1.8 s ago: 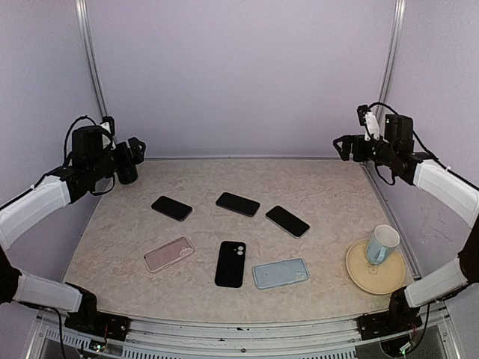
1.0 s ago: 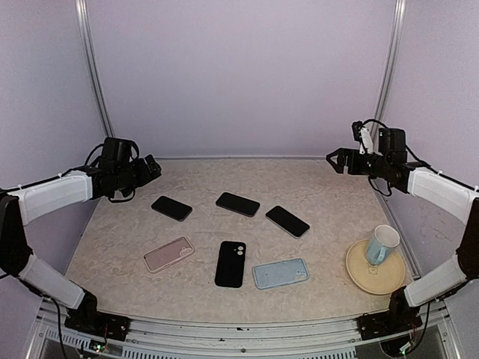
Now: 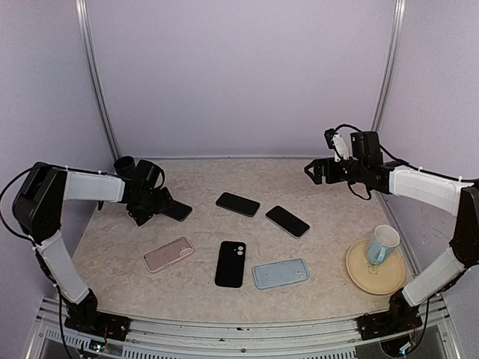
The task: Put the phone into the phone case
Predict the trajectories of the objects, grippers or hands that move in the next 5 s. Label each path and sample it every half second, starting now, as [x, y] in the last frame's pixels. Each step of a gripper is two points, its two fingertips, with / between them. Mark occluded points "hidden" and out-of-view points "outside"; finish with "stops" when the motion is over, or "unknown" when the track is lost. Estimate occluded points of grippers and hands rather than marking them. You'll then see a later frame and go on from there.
black phone: [171, 208] [171, 208] [171, 208] [173, 208] [173, 208] [173, 208] [173, 208] [178, 210] [185, 213] [192, 215] [192, 216]
robot's left gripper: [147, 218]/[170, 204] [149, 219]/[171, 205] [152, 213]/[174, 199] [154, 209]/[176, 195] [154, 207]/[176, 195] [147, 185]/[170, 176] [156, 195]/[178, 189] [158, 202]/[179, 193] [169, 207]/[189, 196] [171, 212]/[191, 201] [165, 216]/[185, 203]
robot's right gripper: [305, 170]/[328, 166] [306, 170]/[329, 165] [306, 171]/[329, 166] [307, 172]/[330, 167] [306, 172]/[329, 168] [273, 187]/[294, 175] [247, 200]/[267, 183] [240, 204]/[261, 190] [228, 203]/[250, 195] [225, 212]/[241, 197] [210, 212]/[221, 191]

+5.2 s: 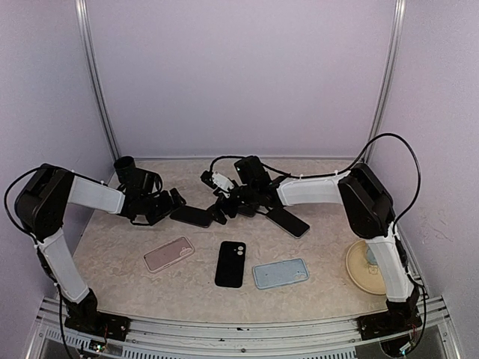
black phone: [192, 216] [198, 216] [203, 216] [204, 216] [204, 216] [204, 216] [207, 218] [209, 218] [208, 205] stops
robot's left gripper: [164, 215]/[185, 202] [175, 212]/[196, 201] [183, 214]/[205, 205] [177, 209]/[198, 200] [169, 195]/[192, 184] [158, 196]/[182, 185] [157, 202]/[181, 191] [160, 207]/[183, 196] [169, 210]/[190, 199] [182, 207]/[198, 196] [194, 201]/[204, 192]
robot's right gripper: [204, 216]/[215, 195] [204, 224]/[214, 203] [207, 229]/[218, 208] [213, 227]/[223, 207] [212, 229]/[220, 211] [213, 228]/[219, 213] [215, 229]/[221, 214] [217, 229]/[223, 213] [217, 219]/[224, 201] [217, 219]/[223, 200] [218, 223]/[223, 201]

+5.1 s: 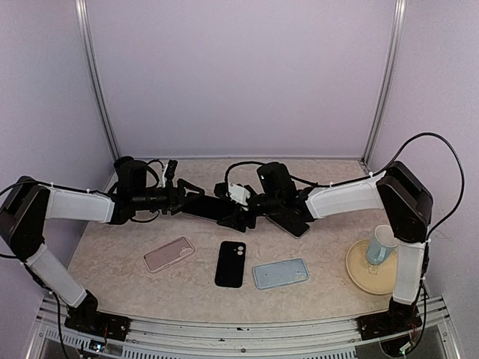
black phone: [207, 207] [205, 203] [205, 200] [182, 192] [161, 210] [158, 230] [160, 243] [163, 244] [169, 242] [174, 239] [174, 241]
robot's left gripper: [195, 201]/[204, 193] [199, 201]/[202, 197] [201, 198]/[201, 197] [178, 189]/[179, 188] [156, 209]/[157, 207] [155, 229]/[156, 228] [155, 240]/[156, 238] [159, 241]/[160, 240] [164, 239]/[165, 238] [173, 236]/[174, 235] [170, 239]/[171, 238]
robot's right gripper: [218, 223]/[222, 201] [217, 219]/[221, 196] [217, 218]/[221, 195] [212, 210]/[219, 182] [206, 194]/[219, 168] [204, 201]/[220, 180] [204, 203]/[220, 183] [204, 211]/[218, 194] [204, 226]/[219, 209] [208, 235]/[223, 218] [205, 239]/[221, 221]

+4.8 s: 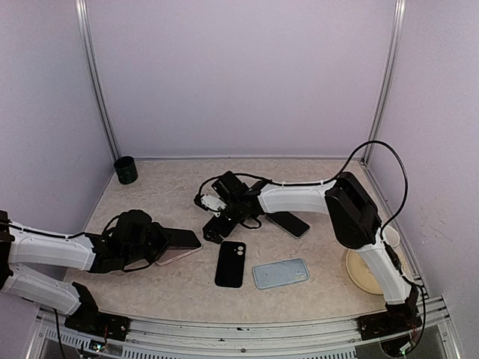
black phone: [176, 239] [170, 245] [171, 245] [173, 245] [174, 245] [175, 245] [172, 248] [172, 248] [176, 243] [184, 226] [207, 207]
pink phone case: [176, 248] [172, 255] [173, 254] [174, 252] [175, 251] [175, 249] [173, 251] [172, 252] [176, 246] [184, 229] [207, 210]
robot's left gripper: [172, 237]/[173, 236] [166, 242]/[167, 241] [168, 243]/[169, 241] [165, 246]/[166, 244] [170, 245]/[171, 244] [170, 245]/[171, 243] [167, 247]/[167, 245] [166, 247]/[167, 246] [171, 243]/[172, 242] [174, 225]/[175, 224] [198, 206]/[198, 205]
robot's right gripper: [206, 239]/[221, 221] [205, 238]/[221, 221] [203, 239]/[218, 222] [199, 242]/[214, 224] [199, 243]/[214, 225] [199, 243]/[214, 224] [199, 243]/[214, 224] [211, 231]/[228, 217] [213, 220]/[228, 212] [214, 216]/[227, 213] [233, 198]/[242, 201]

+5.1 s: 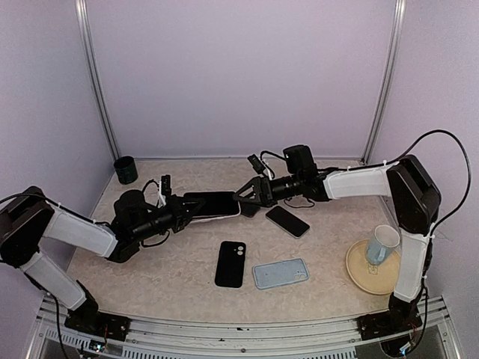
black phone: [211, 204] [224, 199] [227, 198] [230, 196] stops
pink phone case: [212, 206] [225, 202] [228, 200] [230, 199] stops
robot's left gripper: [203, 202]/[204, 201] [218, 198]/[218, 197] [220, 195]/[220, 194] [222, 195]/[223, 194] [222, 194]/[222, 192] [218, 195]/[220, 189] [202, 187]/[208, 179] [193, 195]/[202, 186] [201, 195]/[206, 189] [208, 195]/[209, 192] [210, 193]/[210, 192]

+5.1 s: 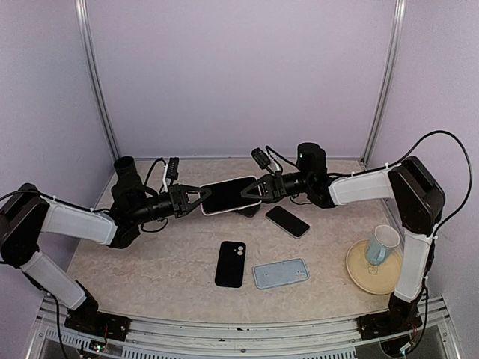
black phone: [231, 195] [230, 196] [228, 196] [228, 191] [228, 186] [228, 188] [227, 191] [228, 194] [222, 198] stops
pink phone case: [231, 196] [230, 196] [228, 196] [228, 191] [228, 187] [228, 188] [227, 191] [228, 194] [222, 198] stops
robot's right gripper: [241, 195]/[241, 196] [241, 196]/[240, 197] [240, 195]/[240, 196] [238, 190]/[238, 190] [241, 188]/[240, 188] [240, 188]/[240, 189] [239, 191]/[239, 191] [239, 195]/[239, 195] [241, 195]/[248, 180] [236, 224]/[238, 189] [236, 220]/[237, 184]

